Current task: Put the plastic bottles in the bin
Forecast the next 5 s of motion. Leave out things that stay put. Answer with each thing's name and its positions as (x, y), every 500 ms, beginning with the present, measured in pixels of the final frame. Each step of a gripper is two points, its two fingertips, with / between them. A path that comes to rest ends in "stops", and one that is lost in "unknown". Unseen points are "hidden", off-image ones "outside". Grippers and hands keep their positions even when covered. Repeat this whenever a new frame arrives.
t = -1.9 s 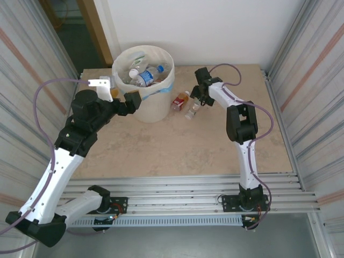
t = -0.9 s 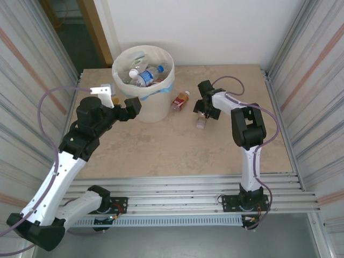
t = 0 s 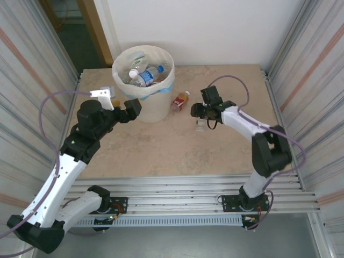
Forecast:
clear plastic bottle with white cap: (202, 118) (186, 108) (185, 107) (184, 107) (180, 98) (165, 73) (152, 52) (150, 48) (153, 53) (155, 56) (157, 57)
robot's left gripper: (120, 101)/(138, 100) (141, 101)/(157, 102) (166, 96)/(179, 101) (175, 96)/(186, 102) (179, 96)/(186, 99) (157, 63)/(166, 62) (139, 48)/(146, 42) (135, 42)/(141, 35) (140, 48)/(146, 41) (137, 51)/(146, 41) (130, 44)/(137, 37)
robot's right gripper: (194, 111)/(204, 113) (178, 108)/(188, 103) (176, 107)/(186, 101) (173, 109)/(183, 102) (173, 108)/(184, 101) (181, 103)/(202, 95) (197, 101)/(218, 96) (202, 101)/(224, 96) stops

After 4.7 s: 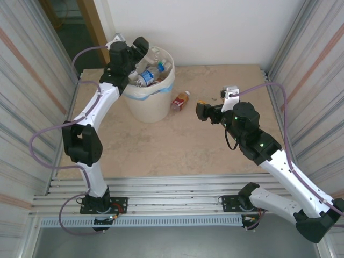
plastic bottle with red and orange label: (181, 101) (181, 101) (181, 101) (181, 101) (181, 101) (181, 101) (183, 103) (185, 104) (188, 105) (195, 105) (184, 97)
robot's left gripper: (134, 51)/(143, 41) (131, 38)/(138, 32) (144, 39)/(149, 36) (146, 47)/(153, 45) (134, 35)/(145, 31) (129, 61)/(145, 58) (124, 81)/(141, 80) (120, 89)/(137, 87) (120, 92)/(137, 89) (124, 93)/(140, 90) (146, 84)/(161, 86)
robot's right gripper: (201, 101)/(222, 97) (200, 101)/(221, 97) (201, 100)/(222, 98) (204, 91)/(224, 95) (193, 94)/(210, 100) (183, 94)/(198, 101) (176, 94)/(191, 100) (177, 101)/(190, 106) (183, 104)/(191, 108) (189, 108)/(198, 110) (178, 101)/(188, 97)

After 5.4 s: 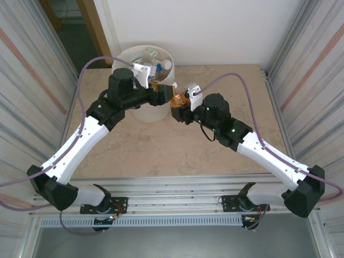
plastic bottle with red and orange label: (180, 99) (175, 100) hidden hidden hidden hidden (123, 58) (126, 59) (125, 60) stops
robot's left gripper: (162, 86)/(174, 89) (170, 86)/(174, 87) (162, 79)/(167, 80) (126, 36)/(134, 38) (121, 41)/(128, 42) (117, 46)/(124, 45) (114, 53)/(120, 51) (117, 60)/(126, 55) (116, 64)/(134, 55) (109, 57)/(127, 47) (117, 86)/(138, 84)
robot's right gripper: (172, 105)/(181, 99) (169, 106)/(178, 99) (166, 106)/(183, 94) (178, 102)/(198, 92) (182, 106)/(201, 97) (186, 106)/(205, 98) (187, 107)/(206, 100) (187, 107)/(206, 100) (187, 108)/(206, 100) (188, 107)/(207, 100) (215, 99)/(237, 101)

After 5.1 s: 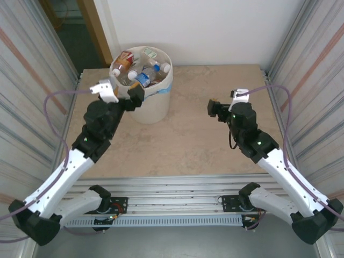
robot's left gripper: (118, 85)/(138, 83) (105, 120)/(127, 121) (93, 130)/(114, 128) (102, 128)/(122, 128) (107, 124)/(126, 126) (111, 123)/(128, 126) (107, 118)/(124, 121) stops
robot's right gripper: (215, 100)/(237, 101) (237, 115)/(259, 120) (240, 117)/(260, 123) (238, 116)/(258, 122) (239, 116)/(259, 122) (240, 116)/(259, 123) (240, 120)/(257, 126) (233, 119)/(250, 123) (238, 118)/(255, 122) (231, 119)/(247, 121) (226, 120)/(242, 120)

